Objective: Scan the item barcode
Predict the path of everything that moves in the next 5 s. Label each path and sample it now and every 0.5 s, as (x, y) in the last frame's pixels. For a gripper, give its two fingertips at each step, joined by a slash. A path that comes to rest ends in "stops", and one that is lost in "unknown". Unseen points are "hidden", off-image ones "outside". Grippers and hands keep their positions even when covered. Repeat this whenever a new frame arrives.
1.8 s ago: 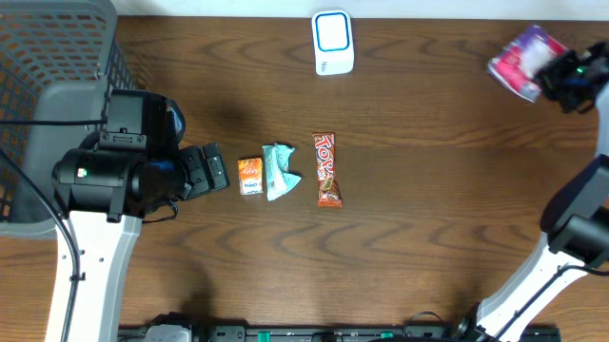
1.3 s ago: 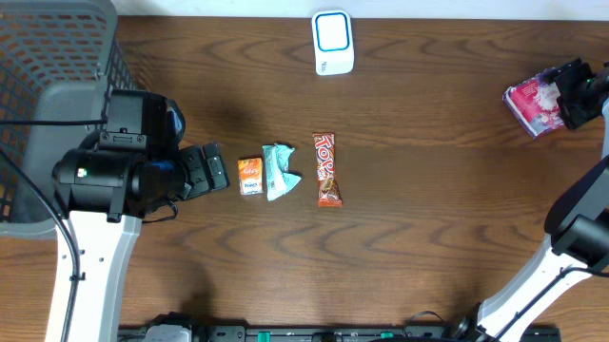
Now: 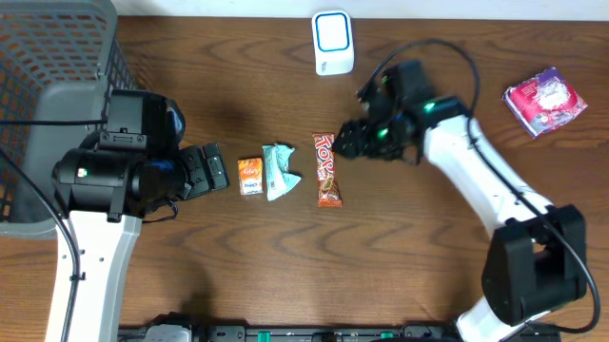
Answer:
red candy bar: (326, 169) (330, 134) (333, 98) (337, 63) (338, 55) (404, 72) (511, 103) (540, 136) (552, 150) stops
right gripper: (335, 152)/(341, 129) (333, 130)/(337, 111) (331, 109)/(334, 92) (329, 87)/(331, 74) (329, 81)/(332, 68) (392, 91)/(395, 77) (497, 109)/(499, 92) (534, 136)/(529, 115) (553, 133)/(535, 101) (505, 118)/(470, 88) (416, 110)/(406, 80)

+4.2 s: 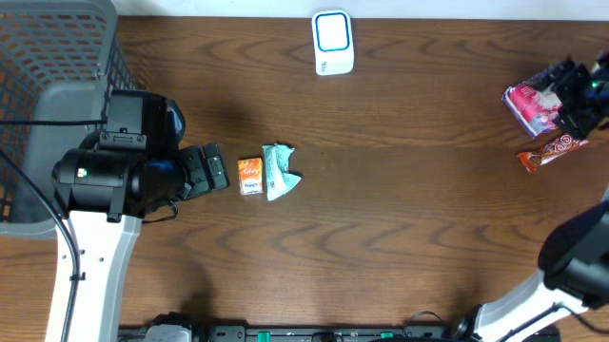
right gripper: (556, 123)/(531, 85) (472, 115)/(430, 89) (379, 107)/(390, 74) (379, 107)/(391, 73) (380, 106)/(391, 71) (353, 122)/(363, 90) (327, 137)/(335, 109) (304, 151)/(311, 126) (294, 158)/(301, 137) (284, 166)/(291, 149) (284, 170)/(293, 150)

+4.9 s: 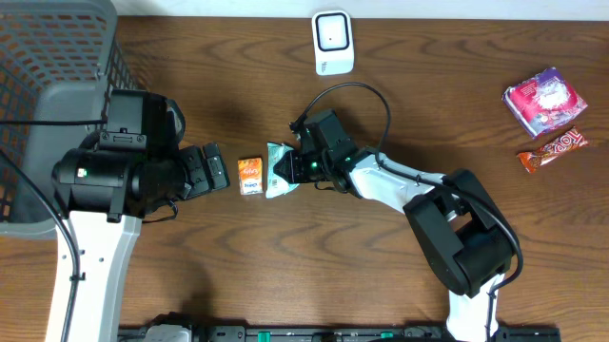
teal packet: (282, 170) hidden hidden (343, 152) (343, 161) (344, 170) (342, 135) (329, 107) (308, 99) (308, 99) (306, 84)
right gripper: (276, 172)/(283, 158) (316, 162)/(332, 117) (332, 161)/(348, 105) (317, 171)/(323, 130) (332, 169)/(331, 140) (346, 167)/(339, 150) (342, 135)/(335, 116) (334, 96)/(328, 70) (315, 77)/(313, 44) (300, 101)/(297, 79) (298, 96)/(293, 79)

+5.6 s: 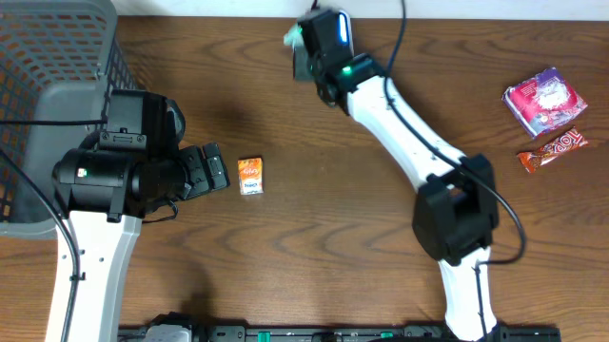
pink and purple packet: (545, 102) (545, 102) (545, 102) (545, 102) (556, 103) stops
teal packet: (304, 35) hidden hidden (487, 99) (510, 111) (516, 112) stops
small orange tissue pack: (250, 176) (250, 176) (250, 176) (250, 176) (250, 176) (250, 176) (250, 176) (250, 176) (250, 176) (245, 176) (235, 177)
right gripper: (301, 52)/(301, 35) (343, 36)/(343, 17) (391, 40)/(391, 19) (478, 103)/(471, 84) (504, 106)/(502, 83) (469, 76)/(466, 53) (360, 84)/(363, 60) (277, 122)/(282, 100) (270, 155)/(260, 145) (257, 171)/(245, 167) (240, 175)/(234, 172)

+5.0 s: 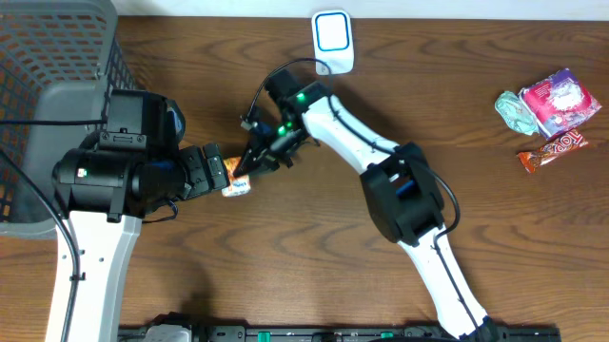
small orange tissue pack: (235, 177) (252, 146) (301, 104) (352, 77) (374, 65) hidden hidden hidden (515, 76) hidden (515, 76)
right gripper: (240, 175)/(234, 172) (259, 148)/(253, 143) (309, 109)/(304, 102) (358, 80)/(356, 73) (368, 62)/(369, 51) (329, 46)/(327, 28) (393, 48)/(391, 31) (472, 76)/(473, 55) (508, 76)/(515, 47) (505, 79)/(521, 40) (479, 118)/(495, 71)

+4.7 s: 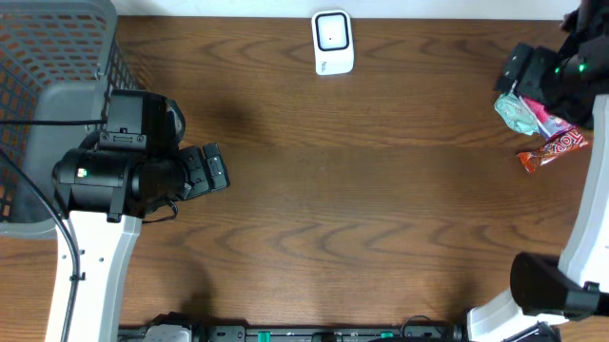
right gripper: (499, 89)/(519, 46) (470, 137)/(484, 90) (467, 185)/(480, 141) (472, 239)/(481, 194) (473, 289)/(480, 242) (471, 294)/(478, 249) (471, 295)/(478, 250) (473, 290)/(478, 242) (465, 273)/(492, 235) (456, 252)/(509, 228) (442, 236)/(509, 219)

